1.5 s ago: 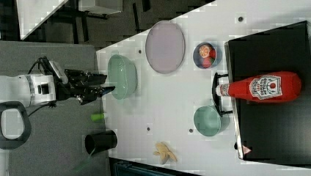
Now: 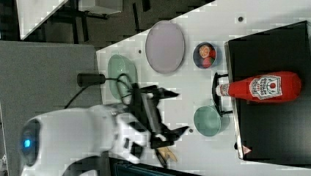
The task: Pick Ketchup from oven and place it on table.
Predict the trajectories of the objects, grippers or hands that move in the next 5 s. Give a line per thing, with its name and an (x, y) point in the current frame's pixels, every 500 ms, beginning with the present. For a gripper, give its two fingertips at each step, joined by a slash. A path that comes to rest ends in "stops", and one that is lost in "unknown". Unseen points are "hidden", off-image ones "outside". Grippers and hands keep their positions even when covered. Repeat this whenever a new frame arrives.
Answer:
red ketchup bottle: (265, 88) (265, 88) (265, 89) (265, 92) (261, 93) (240, 85) (219, 78) (189, 78) (155, 83) (123, 88) (154, 93)
black robot gripper: (179, 94)/(189, 127) (213, 79)/(220, 114) (236, 75)/(241, 108) (250, 80)/(253, 106) (259, 82)/(260, 103) (239, 73)/(239, 99) (218, 65)/(218, 95) (189, 66)/(192, 93) (155, 74)/(161, 92) (123, 81)/(133, 92) (153, 85)/(163, 97)

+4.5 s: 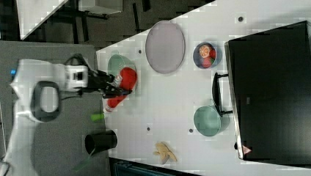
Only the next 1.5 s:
red ketchup bottle: (121, 88) (153, 92) (179, 96) (192, 97)
black robot gripper: (121, 81)/(132, 91) (152, 85)/(162, 97) (174, 88)/(184, 101) (170, 86)/(180, 101)

